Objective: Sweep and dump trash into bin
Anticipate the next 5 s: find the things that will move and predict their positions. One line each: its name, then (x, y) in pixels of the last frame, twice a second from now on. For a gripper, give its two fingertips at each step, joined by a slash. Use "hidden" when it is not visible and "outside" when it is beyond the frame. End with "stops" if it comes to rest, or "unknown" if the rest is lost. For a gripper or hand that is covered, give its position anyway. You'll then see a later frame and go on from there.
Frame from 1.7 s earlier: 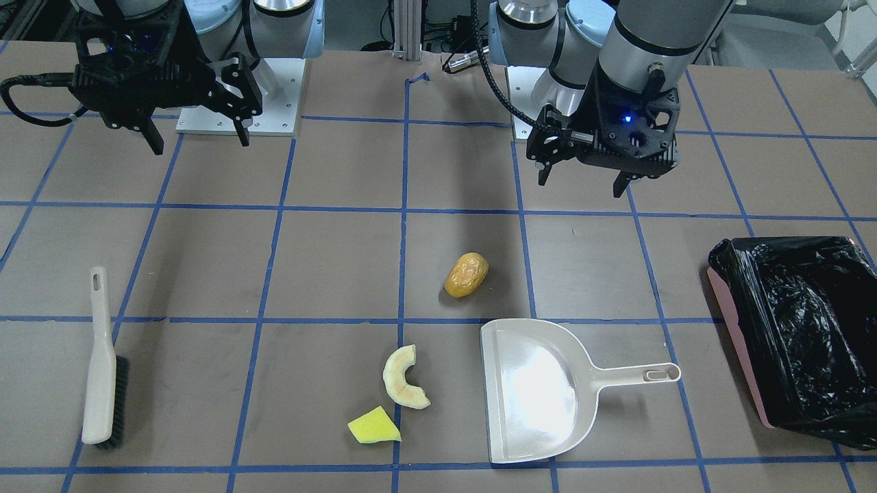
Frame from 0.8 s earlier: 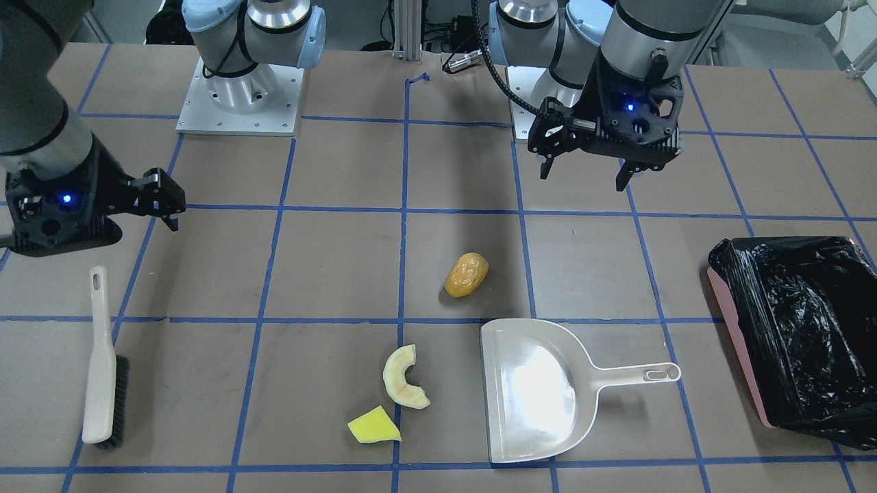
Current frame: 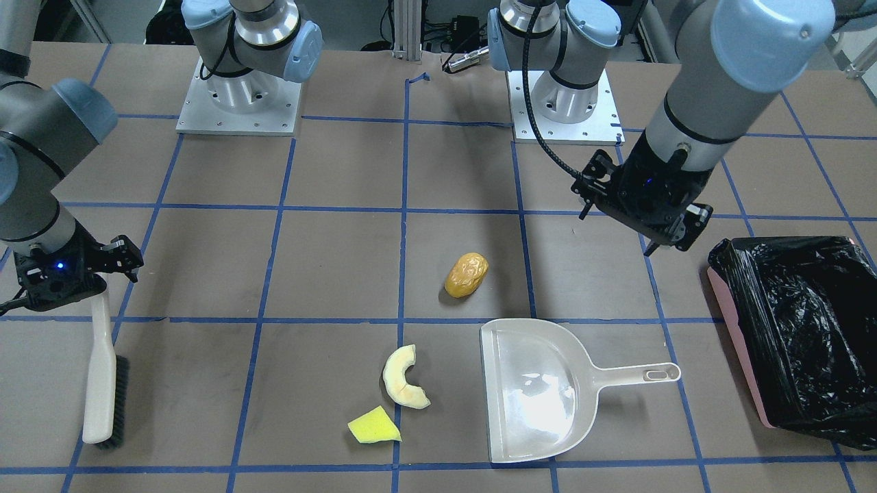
white hand brush: (101, 367) (113, 368) (124, 369) (182, 370) (275, 366) (367, 362) (451, 360) (529, 360) (468, 335) (400, 308) (386, 283)
white dustpan: (551, 388) (551, 388) (551, 388) (551, 388) (551, 388) (551, 388) (551, 392) (552, 398) (559, 368) (566, 336) (564, 309)
pale curved food piece: (401, 378) (401, 378) (401, 378) (404, 378) (416, 377) (427, 377) (481, 377) (558, 378) (567, 351) (573, 322) (571, 296)
yellow sponge piece: (374, 427) (374, 427) (374, 427) (379, 428) (405, 429) (432, 431) (489, 426) (562, 418) (568, 388) (569, 357) (566, 329)
robot's left gripper: (641, 248)/(582, 215) (650, 328)/(609, 279) (668, 377)/(643, 323) (654, 402)/(636, 350) (647, 404)/(630, 353) (642, 399)/(629, 358) (637, 388)/(631, 369) (638, 388)/(632, 369) (647, 381)/(641, 362) (653, 344)/(649, 326) (650, 293)/(647, 276)
robot's right gripper: (135, 278)/(79, 296) (128, 284)/(88, 297) (112, 289)/(95, 294) (190, 287)/(172, 289) (283, 294)/(266, 296) (363, 289)/(348, 290) (451, 281)/(437, 283) (514, 281)/(499, 283) (491, 268)/(475, 270) (417, 230)/(400, 230) (376, 192)/(360, 189)

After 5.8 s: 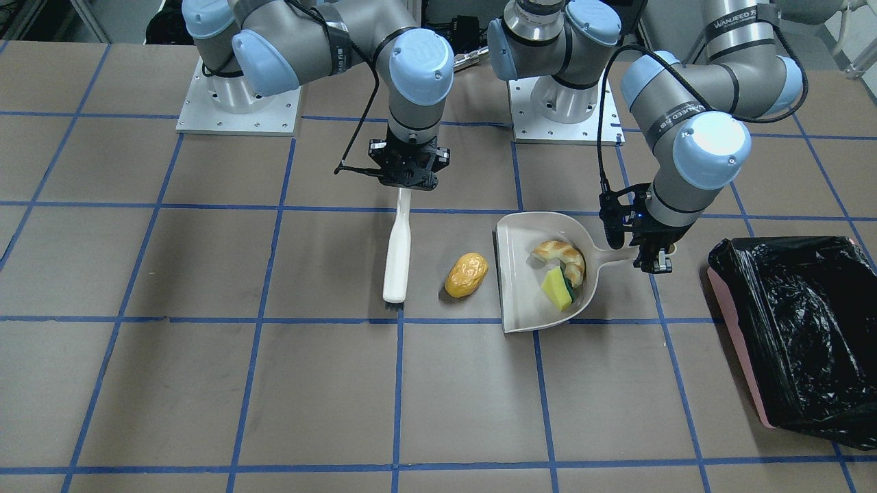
white hand brush: (399, 244) (475, 256) (528, 264) (512, 270) (429, 300) (346, 330) (370, 312) (452, 268) (489, 254) (502, 254) (511, 257)
golden-brown potato: (466, 275) (515, 264) (550, 256) (543, 260) (507, 271) (471, 282) (476, 284) (504, 279) (523, 277) (537, 276) (550, 276)
yellow sponge piece: (556, 288) (562, 290) (565, 292) (561, 295) (555, 296) (550, 297) (548, 297) (548, 297) (552, 299) (559, 302) (566, 305)
robot's right gripper: (414, 178)/(400, 176) (462, 191)/(449, 192) (520, 198)/(507, 201) (503, 195)/(490, 197) (450, 205)/(435, 205) (354, 248)/(337, 247) (372, 217)/(357, 216) (453, 188)/(439, 188) (516, 189)/(503, 190) (520, 190)/(507, 190) (505, 187)/(492, 187)

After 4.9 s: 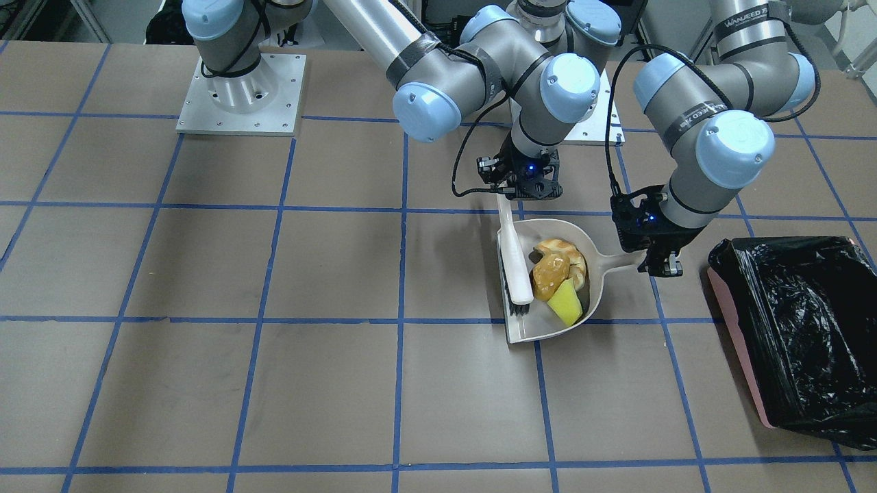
white hand brush: (514, 255) (491, 268) (372, 305) (239, 345) (136, 372) (91, 374) (92, 370) (96, 366) stops
white dustpan: (559, 277) (565, 283) (628, 275) (700, 265) (778, 252) (870, 232) (876, 255) (875, 281) (857, 308) (811, 334) (765, 361)
golden-brown potato: (550, 275) (554, 283) (617, 274) (688, 263) (765, 251) (854, 234) hidden hidden hidden hidden hidden
pale curved food piece: (565, 257) (571, 264) (625, 252) (686, 237) (759, 220) (856, 200) (833, 239) (800, 283) (780, 310) stops
yellow sponge piece: (565, 304) (574, 310) (643, 300) (721, 289) (773, 281) hidden hidden hidden (814, 330) stops
robot's left gripper: (639, 269)/(635, 253) (646, 273)/(641, 257) (679, 275)/(671, 259) (760, 253)/(748, 237) (876, 212)/(862, 195) outside outside outside outside outside outside
robot's right gripper: (506, 187)/(494, 188) (489, 193)/(476, 193) (404, 238)/(389, 235) (271, 270)/(253, 266) (149, 286)/(130, 285) (113, 289)/(95, 289) (123, 288)/(106, 288) (124, 291)/(102, 291) (114, 288)/(52, 286) (103, 234)/(31, 232) (180, 173)/(103, 166)

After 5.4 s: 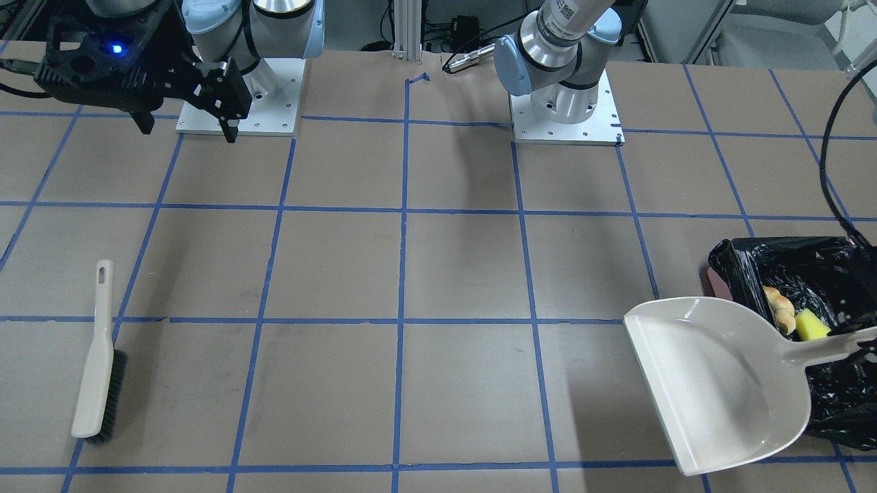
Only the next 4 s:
white dustpan: (733, 379) (623, 406) (590, 408) (570, 405) (549, 403) stops
robot's left gripper: (845, 362)/(831, 340) (725, 393)/(714, 372) (656, 405)/(650, 386) (633, 402)/(629, 382) (633, 405)/(621, 363) (637, 386)/(617, 333) (656, 335)/(622, 283) (674, 275)/(620, 232) (654, 226)/(588, 202)

